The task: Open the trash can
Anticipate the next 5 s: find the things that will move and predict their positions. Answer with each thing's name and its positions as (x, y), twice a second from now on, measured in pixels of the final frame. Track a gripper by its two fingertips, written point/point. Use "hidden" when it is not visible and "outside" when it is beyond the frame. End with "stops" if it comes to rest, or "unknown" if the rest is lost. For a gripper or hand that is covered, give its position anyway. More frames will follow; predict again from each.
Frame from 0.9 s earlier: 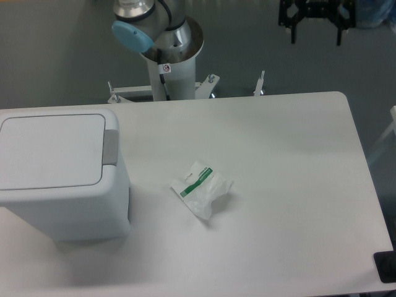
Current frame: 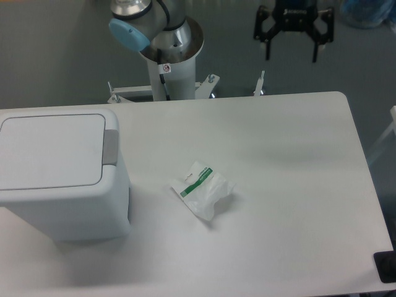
white trash can lid: (51, 152) (51, 152) (51, 152) (51, 152) (51, 152) (51, 152) (51, 152) (51, 152) (51, 152) (28, 138) (9, 127)
gripper: (314, 59)/(271, 57) (268, 89)/(225, 85) (221, 103)/(178, 92) (180, 136)/(136, 120) (161, 153)/(119, 136) (156, 162)/(114, 144) stops

